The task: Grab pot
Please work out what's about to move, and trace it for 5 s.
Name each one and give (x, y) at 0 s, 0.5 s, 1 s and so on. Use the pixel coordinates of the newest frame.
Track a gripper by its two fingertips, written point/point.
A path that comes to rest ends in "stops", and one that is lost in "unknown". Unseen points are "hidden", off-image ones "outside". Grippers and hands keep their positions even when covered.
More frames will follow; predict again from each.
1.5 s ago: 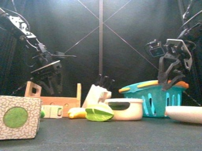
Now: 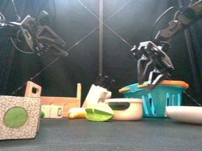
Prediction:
white pot with dark handle: (123, 109) (123, 109) (123, 109) (123, 109) (123, 109) (125, 105) (125, 108) stops
left gripper: (65, 45)/(68, 55) (64, 39)/(67, 50) (64, 41)/(67, 51) (63, 42)/(66, 52) (63, 42)/(66, 53) (63, 42)/(66, 53) (63, 42)/(66, 53) (63, 43)/(65, 53) stops
right gripper: (140, 84)/(148, 91) (132, 91)/(140, 96) (132, 95)/(140, 97) (127, 93)/(134, 94) (128, 101)/(135, 102) (128, 105)/(134, 106) (129, 103)/(132, 103) (129, 100)/(132, 101) (129, 97)/(132, 97) (124, 95)/(129, 96) (124, 103)/(132, 104)

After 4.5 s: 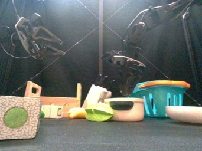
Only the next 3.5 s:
white pot with dark handle: (124, 109) (124, 109) (126, 109) (127, 109) (127, 109) (127, 109) (128, 107) (128, 106)
right gripper: (124, 95)/(129, 96) (124, 103)/(132, 104) (125, 104)/(133, 105) (127, 104)/(135, 104) (129, 103)/(138, 104) (131, 104)/(138, 104) (132, 100)/(137, 101) (133, 97)/(135, 97)

